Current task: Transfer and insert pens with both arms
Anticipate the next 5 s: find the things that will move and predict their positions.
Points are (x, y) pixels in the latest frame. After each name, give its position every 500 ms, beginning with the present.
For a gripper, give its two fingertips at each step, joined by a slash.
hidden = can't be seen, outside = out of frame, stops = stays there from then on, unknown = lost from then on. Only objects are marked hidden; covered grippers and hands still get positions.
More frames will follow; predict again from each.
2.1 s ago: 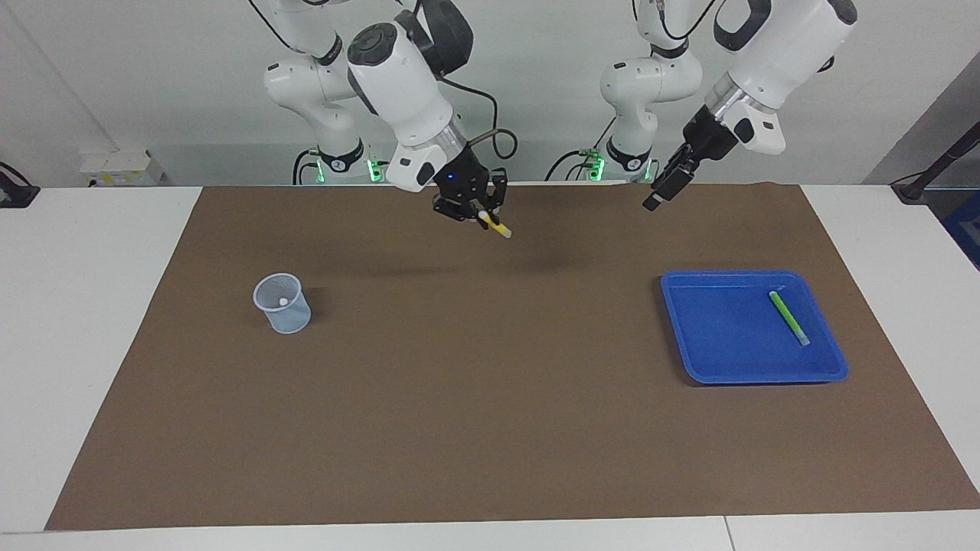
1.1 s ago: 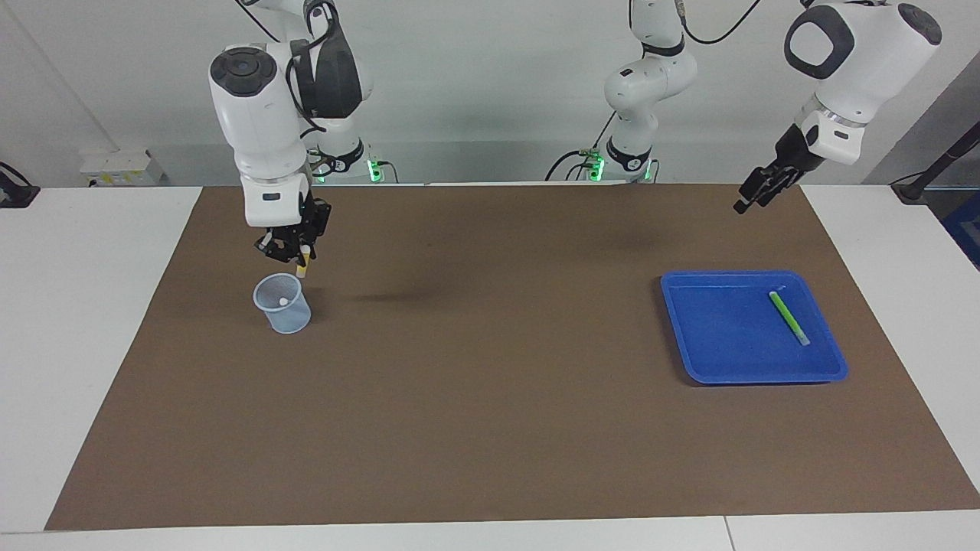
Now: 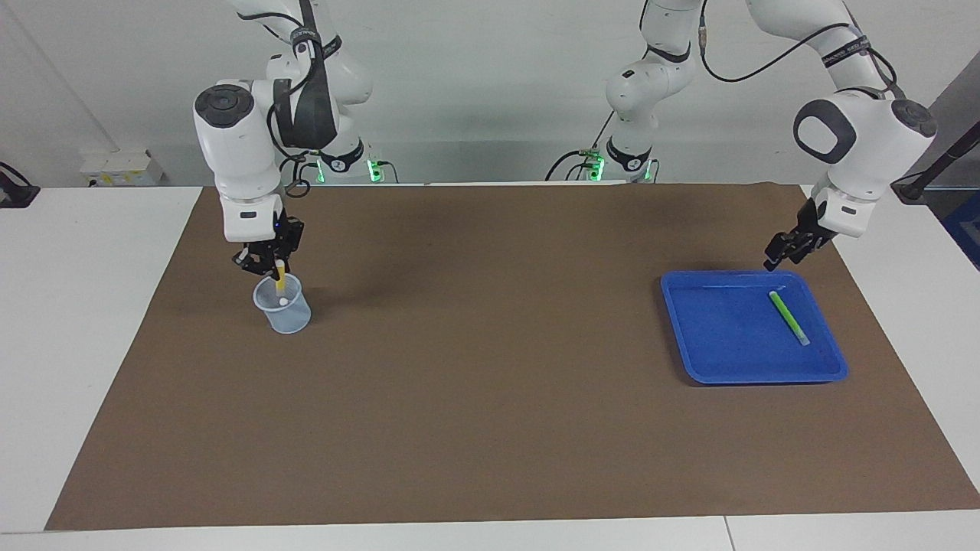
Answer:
yellow pen: (280, 282) (283, 314) stops
green pen: (789, 317) (789, 317) (789, 317) (789, 317) (789, 317) (789, 317) (788, 318) (788, 316) (790, 310) (789, 298) (775, 287)
robot's left gripper: (771, 268)/(796, 260) (775, 290)/(800, 283) (782, 310)/(807, 303) (785, 320)/(810, 313) (783, 327)/(805, 321) (788, 330)/(800, 327) (792, 329)/(798, 328) (791, 329)/(798, 327) (795, 320)/(801, 319) (793, 307)/(798, 304) (784, 298)/(786, 293)
robot's right gripper: (276, 278)/(285, 272) (262, 283)/(296, 257) (278, 275)/(317, 248) (330, 264)/(373, 240) (383, 245)/(427, 226) (433, 231)/(475, 217) (471, 218)/(511, 209) (488, 215)/(525, 207) (500, 214)/(536, 207) (503, 215)/(538, 208) (513, 213)/(547, 205)

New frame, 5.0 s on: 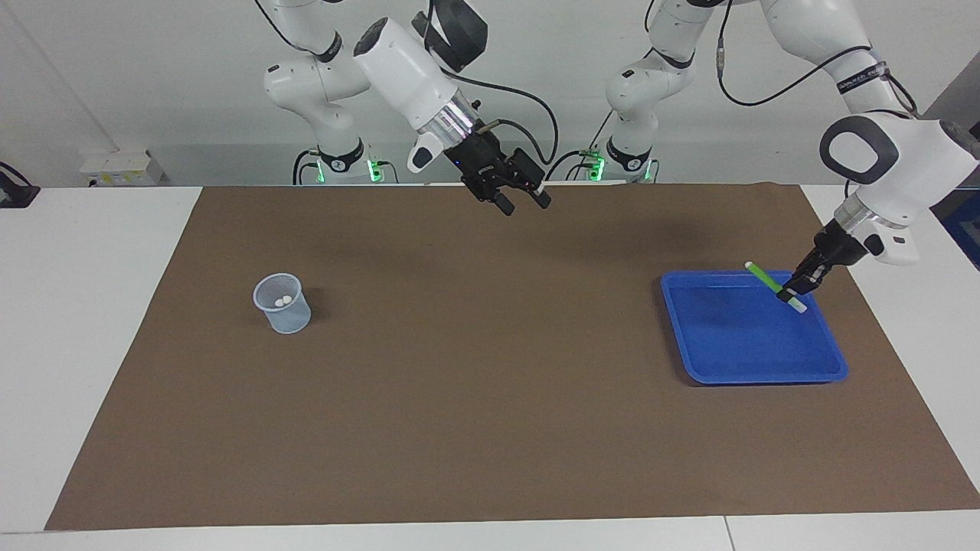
green pen: (775, 286) (748, 274) (709, 246) (663, 223) (645, 215) (635, 212) stops
robot's left gripper: (784, 297)/(785, 293) (752, 281)/(752, 276) (712, 250)/(712, 245) (676, 230)/(675, 224) (653, 224)/(651, 217) (646, 221)/(644, 214) stops
robot's right gripper: (514, 213)/(547, 205) (514, 214)/(547, 207) (525, 211)/(558, 202) (541, 214)/(575, 204) (556, 213)/(588, 202) (574, 201)/(607, 190) (587, 197)/(620, 187) (598, 201)/(627, 193) (607, 203)/(626, 197) stops

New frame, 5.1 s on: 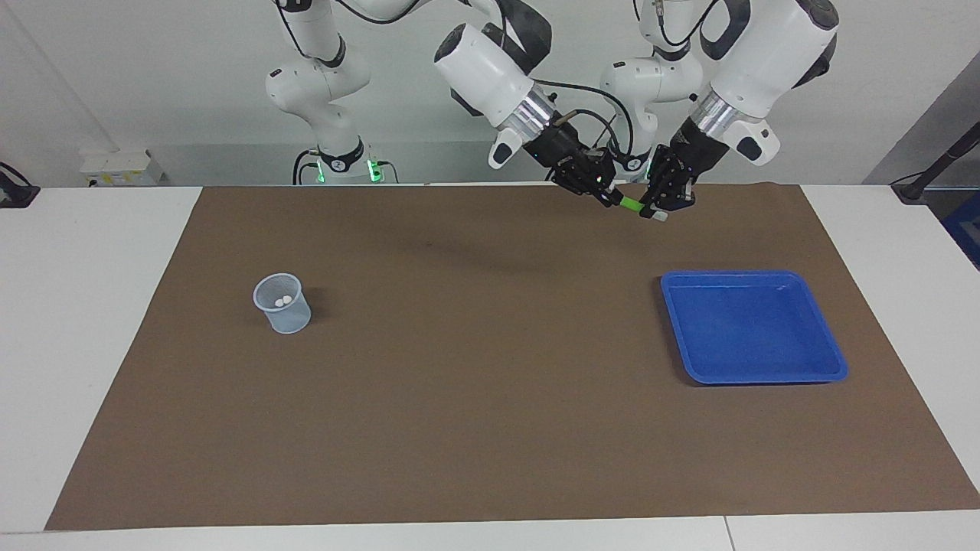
green pen: (634, 205) (634, 205) (628, 213) (596, 226) (516, 243) (433, 253) (344, 259) (286, 266) (280, 277) (282, 290) (284, 302)
robot's left gripper: (645, 215)/(643, 209) (645, 217)/(641, 206) (648, 222)/(640, 196) (667, 221)/(667, 199) (718, 214)/(731, 200) (742, 208)/(770, 201) (754, 202)/(796, 197) (759, 203)/(805, 197) (762, 205)/(808, 199) (760, 207)/(807, 200) (766, 211)/(811, 206)
robot's right gripper: (613, 203)/(620, 202) (613, 204)/(620, 201) (610, 210)/(617, 208) (577, 229)/(586, 226) (513, 245)/(521, 241) (424, 258)/(432, 253) (335, 252)/(342, 246) (281, 265)/(288, 258) (283, 277)/(289, 271) (280, 285)/(292, 273) (265, 267)/(301, 238)

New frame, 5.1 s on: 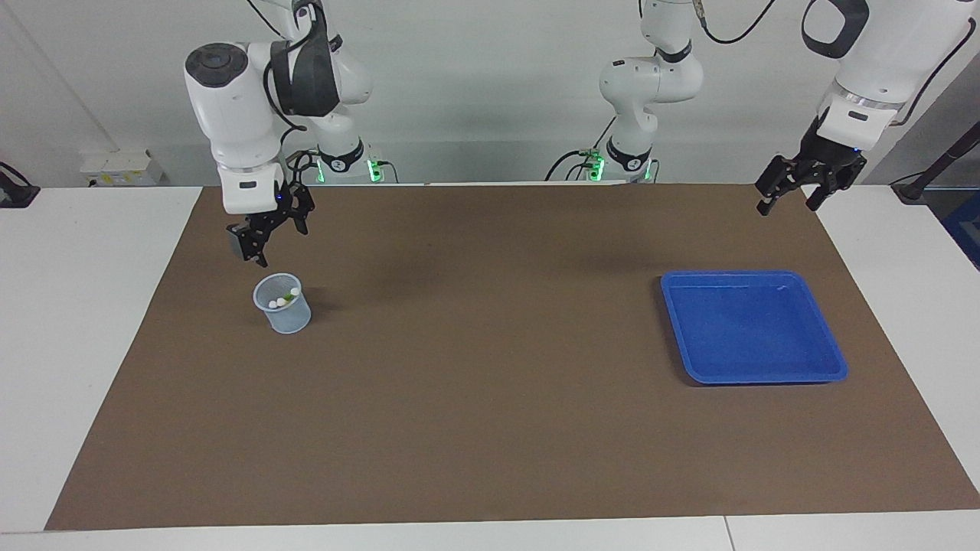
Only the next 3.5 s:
robot's left gripper: (763, 209)/(809, 205) (749, 222)/(797, 219) (732, 226)/(782, 224) (733, 215)/(781, 212) (729, 213)/(778, 211) (732, 214)/(781, 212) stops
robot's right gripper: (263, 258)/(303, 228) (255, 200)/(306, 176) (249, 178)/(304, 162) (229, 202)/(287, 188) (224, 217)/(283, 203) (228, 214)/(287, 202) (227, 214)/(287, 202) (231, 206)/(289, 196)

